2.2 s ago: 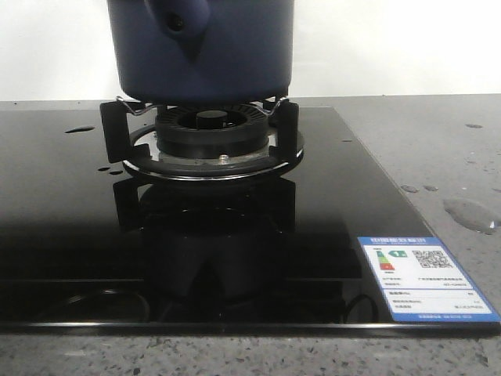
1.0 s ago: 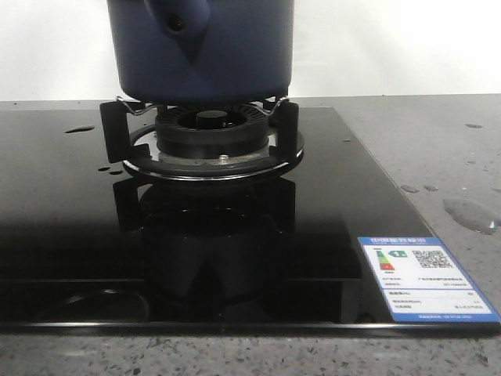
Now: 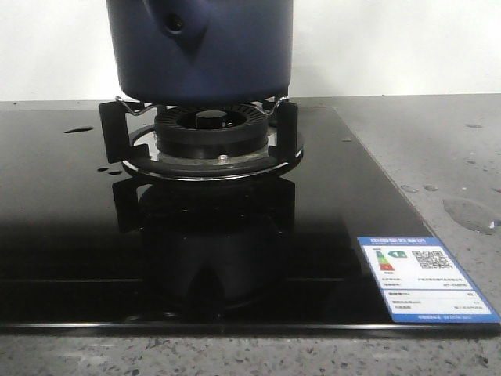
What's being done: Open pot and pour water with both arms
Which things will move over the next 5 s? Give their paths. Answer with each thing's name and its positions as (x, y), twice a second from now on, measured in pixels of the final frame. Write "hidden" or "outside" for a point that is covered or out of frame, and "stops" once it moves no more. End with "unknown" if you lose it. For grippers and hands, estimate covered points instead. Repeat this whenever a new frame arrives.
light blue bowl: hidden hidden (476, 101) (477, 110) stops

